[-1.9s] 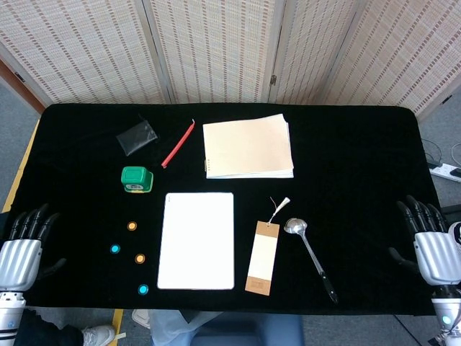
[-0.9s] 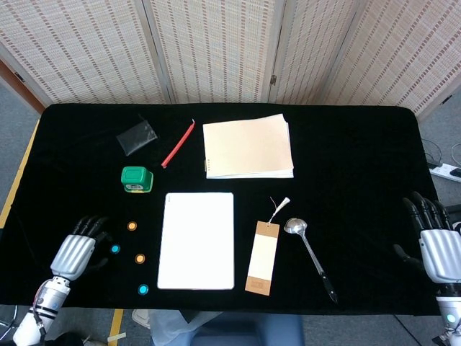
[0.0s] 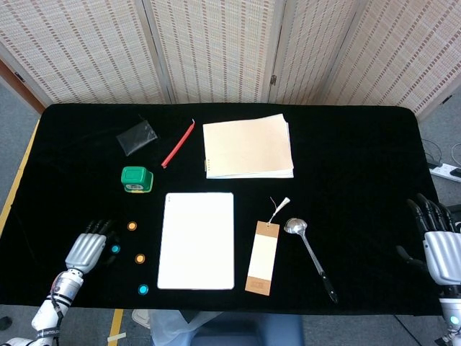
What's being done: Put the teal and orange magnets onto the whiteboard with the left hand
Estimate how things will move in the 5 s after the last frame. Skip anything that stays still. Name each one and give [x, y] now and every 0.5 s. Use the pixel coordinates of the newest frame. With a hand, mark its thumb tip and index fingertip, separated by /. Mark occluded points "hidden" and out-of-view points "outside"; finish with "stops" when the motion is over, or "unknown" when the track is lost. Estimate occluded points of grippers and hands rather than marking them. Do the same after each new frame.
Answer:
teal round magnet: [115, 249] [115, 248] [125, 243] [149, 235] [179, 230] [183, 229] stops
left robot hand: [115, 257]/[117, 241] [114, 255]/[116, 243] [124, 249]/[126, 238] [147, 240]/[150, 229] [175, 235]/[182, 223] [169, 239]/[180, 222] [147, 265]/[157, 253] [139, 285]/[148, 273] [137, 295]/[145, 283] stops
right robot hand: [398, 247]/[408, 200] [397, 247]/[407, 200] [398, 246]/[408, 200] [400, 246]/[412, 199] [405, 247]/[417, 200] [403, 246]/[416, 200] [396, 246]/[407, 199] stops

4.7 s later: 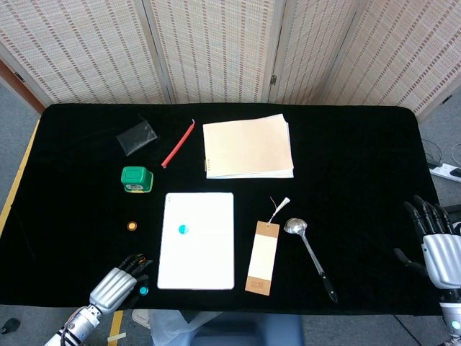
teal round magnet: [143, 291] [143, 291] [147, 275] [162, 247] [168, 236] [172, 229] stops
orange round magnet: [132, 226] [132, 226] [132, 226] [132, 226] hidden hidden [132, 226] [132, 226] [132, 226] [133, 226] [141, 229]
left robot hand: [139, 296]/[145, 285] [140, 296]/[145, 285] [143, 281]/[150, 270] [160, 252]/[166, 241] [166, 241]/[171, 231] [169, 234]/[175, 222] [153, 230]/[159, 216] [131, 231]/[136, 218] [130, 233]/[134, 220] [131, 232]/[134, 220] [139, 234]/[143, 223]
right robot hand: [395, 249]/[404, 202] [396, 249]/[406, 203] [397, 249]/[407, 202] [401, 249]/[412, 202] [402, 250]/[413, 202] [403, 250]/[415, 203] [402, 249]/[414, 202] stops

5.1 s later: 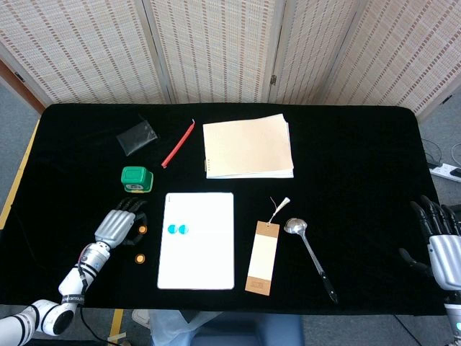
orange round magnet: [143, 229] [164, 243] [170, 246] stops
orange round magnet: [140, 259] hidden hidden [140, 259] [140, 259] [140, 259] [140, 259] [141, 258] [165, 249] [178, 247] [185, 247]
left robot hand: [141, 235]/[145, 224] [162, 248]/[168, 238] [168, 252]/[175, 239] [152, 256]/[160, 243] [140, 265]/[147, 251] [139, 266]/[145, 254] [138, 265]/[144, 253] [138, 264]/[143, 253] [163, 255]/[170, 245] [176, 253]/[182, 243] [182, 252]/[189, 243]

